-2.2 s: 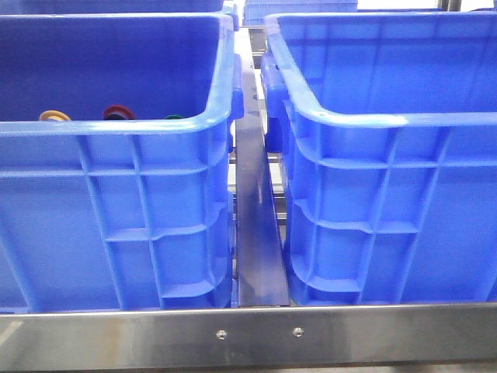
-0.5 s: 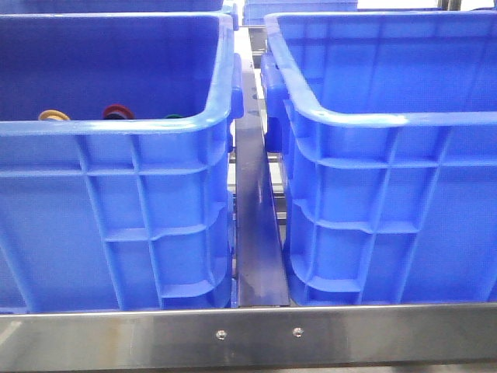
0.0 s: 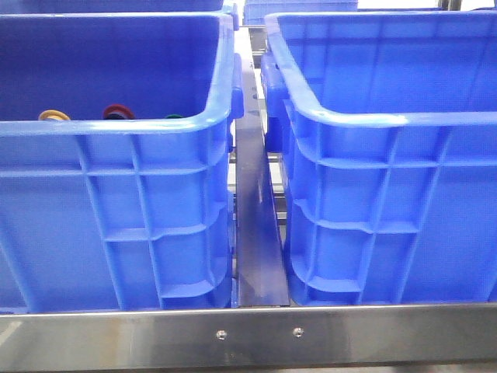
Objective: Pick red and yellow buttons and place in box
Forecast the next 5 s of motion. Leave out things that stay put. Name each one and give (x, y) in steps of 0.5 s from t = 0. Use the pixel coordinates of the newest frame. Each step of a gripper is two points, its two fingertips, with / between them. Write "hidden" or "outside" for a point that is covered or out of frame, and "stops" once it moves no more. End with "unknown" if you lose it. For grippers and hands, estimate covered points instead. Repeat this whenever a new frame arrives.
red push button: (116, 119) (116, 119) (116, 119) (115, 119) (112, 119) (109, 120) (121, 36) hidden hidden hidden hidden
left gripper: outside (9, 45)/(49, 41) (51, 104)/(136, 101) (71, 122)/(145, 121) (78, 127)/(133, 126) (86, 133)/(120, 131) (101, 55)/(132, 53) outside outside outside outside

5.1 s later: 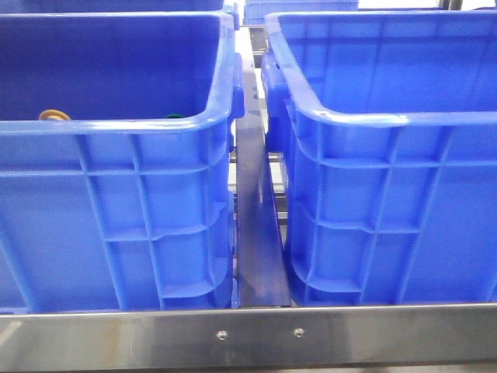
red push button: hidden hidden hidden hidden hidden hidden hidden hidden (423, 93) (411, 95) hidden
right gripper: outside outside outside outside outside outside outside outside (405, 99)/(435, 98) (392, 102)/(423, 101) (371, 115)/(431, 114)

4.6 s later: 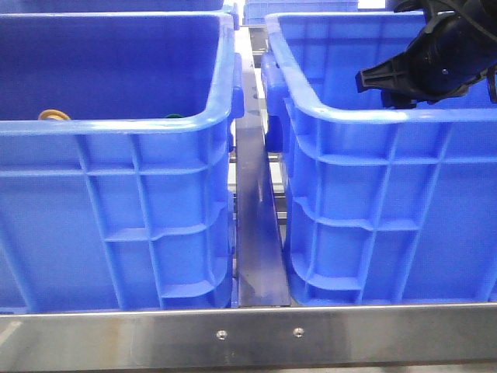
red push button: (408, 95) hidden (408, 108) stops
left gripper: outside outside outside outside outside outside (0, 34)/(8, 30) (0, 78)/(49, 74) (0, 118)/(59, 115) (0, 138)/(71, 134) (4, 143)/(75, 140)
right gripper: (389, 103)/(420, 102) (367, 117)/(433, 117) outside outside outside outside outside outside outside outside outside

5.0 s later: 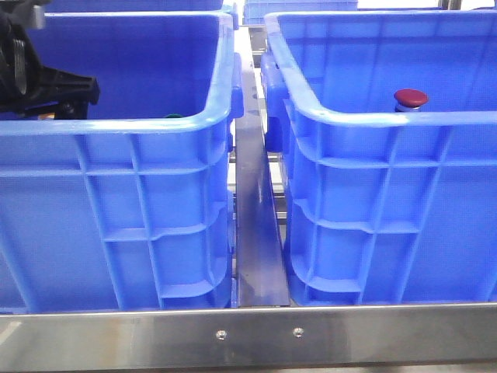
yellow push button: (53, 123) (51, 121) (44, 94) (44, 15) hidden hidden hidden hidden hidden hidden hidden
left gripper: (4, 143)/(75, 140) (18, 142)/(47, 140) (14, 112)/(43, 111) (14, 42)/(40, 44) outside outside outside outside outside outside outside

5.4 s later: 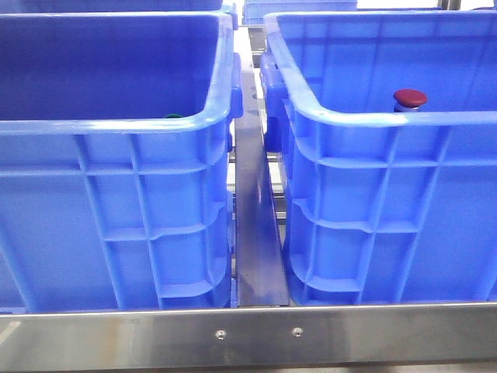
right gripper: outside outside outside outside (486, 90)/(495, 90) (472, 104)/(495, 106) (477, 57)/(495, 58) outside outside outside outside

